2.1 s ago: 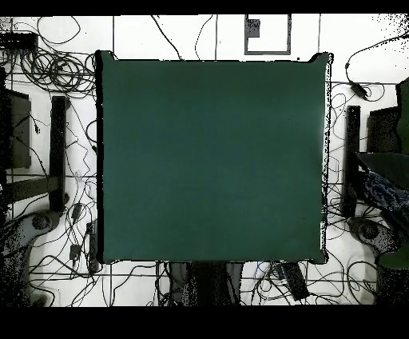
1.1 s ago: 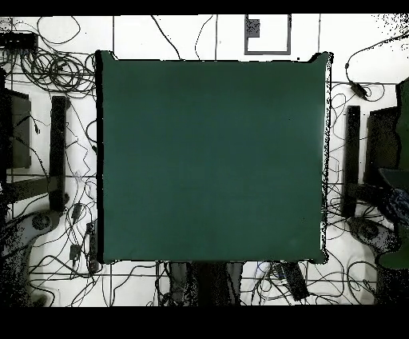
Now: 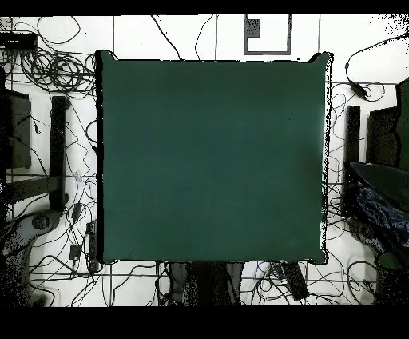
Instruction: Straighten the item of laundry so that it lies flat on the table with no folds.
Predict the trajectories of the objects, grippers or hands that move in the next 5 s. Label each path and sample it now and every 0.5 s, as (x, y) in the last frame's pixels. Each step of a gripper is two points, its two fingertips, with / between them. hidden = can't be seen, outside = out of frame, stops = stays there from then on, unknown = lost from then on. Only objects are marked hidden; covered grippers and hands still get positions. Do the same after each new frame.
blue denim jeans: (387, 200) (382, 206) (372, 214) (356, 216) (330, 213) (304, 209) (288, 207) (272, 200) (263, 194) (262, 191) (266, 188)
gripper: outside outside outside (407, 232)/(407, 232) (367, 227)/(367, 228) (339, 228)/(339, 228) (318, 225)/(318, 225) (298, 214)/(298, 214) (280, 203)/(280, 203) (281, 201)/(281, 202) (289, 196)/(289, 196)

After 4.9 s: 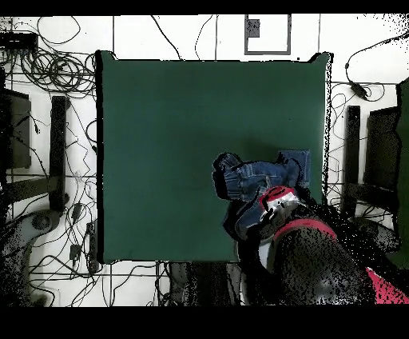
blue denim jeans: (263, 189) (271, 186) (267, 187) (254, 183) (253, 181) (254, 178) (254, 176) (251, 175) (242, 174) (237, 174) (237, 173)
gripper: (285, 199)/(285, 199) (293, 193)/(293, 194) (286, 195)/(286, 195) (264, 190)/(264, 190) (256, 186)/(256, 186) (260, 180)/(260, 181) (257, 177)/(257, 177) (253, 175)/(253, 176) (235, 173)/(235, 173) (220, 172)/(220, 172) (222, 172)/(222, 172)

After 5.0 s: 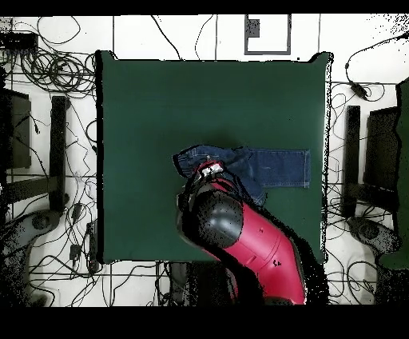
blue denim jeans: (237, 173) (231, 174) (228, 175) (226, 174) (227, 173) (225, 172) (224, 171) (219, 173) (213, 177) (214, 176) (225, 169)
gripper: (222, 172)/(222, 172) (216, 174)/(216, 174) (209, 177)/(209, 177) (206, 178)/(206, 178) (208, 175)/(208, 175) (208, 169)/(208, 170) (204, 168)/(204, 168) (198, 167)/(198, 168) (182, 172)/(182, 172) (187, 169)/(187, 169) (202, 160)/(202, 160)

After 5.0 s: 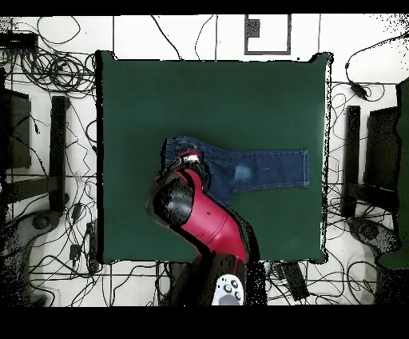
blue denim jeans: (225, 169) (226, 169) (226, 170) (226, 170) (221, 171) (213, 175) (212, 174) (211, 174) (208, 173) (205, 171) (202, 168)
gripper: (204, 159)/(204, 159) (205, 158)/(205, 158) (205, 159)/(205, 159) (205, 158)/(205, 158) (196, 159)/(196, 159) (177, 163)/(177, 163) (179, 161)/(179, 161) (178, 159)/(178, 159) (172, 158)/(172, 159) (169, 153)/(169, 153) (165, 147)/(165, 147)

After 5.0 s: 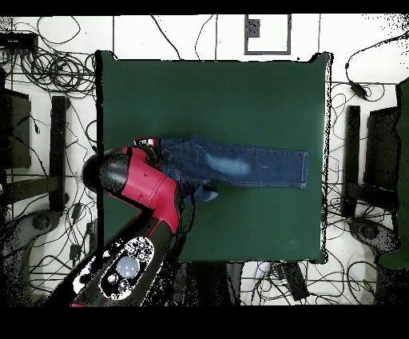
blue denim jeans: (202, 168) (197, 162) (190, 159) (182, 155) stops
gripper: (166, 148)/(166, 148) (159, 143)/(159, 143) (150, 135)/(150, 135) (139, 128)/(139, 128) (138, 128)/(138, 128) (138, 120)/(138, 134) (138, 120)/(139, 134) (141, 117)/(141, 132) (152, 121)/(151, 137) (191, 140)/(187, 155) (208, 157)/(205, 172)

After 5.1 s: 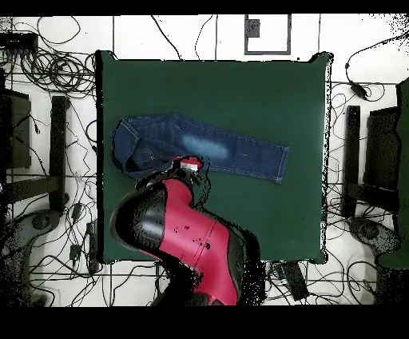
gripper: (207, 159)/(205, 173) (204, 168)/(202, 182) (220, 187)/(219, 202) (227, 193)/(225, 208) (215, 182)/(216, 196) (215, 184)/(216, 197) (211, 188)/(212, 200) (199, 189)/(201, 201) (183, 186)/(186, 198) (168, 189)/(171, 202) (174, 191)/(176, 204)

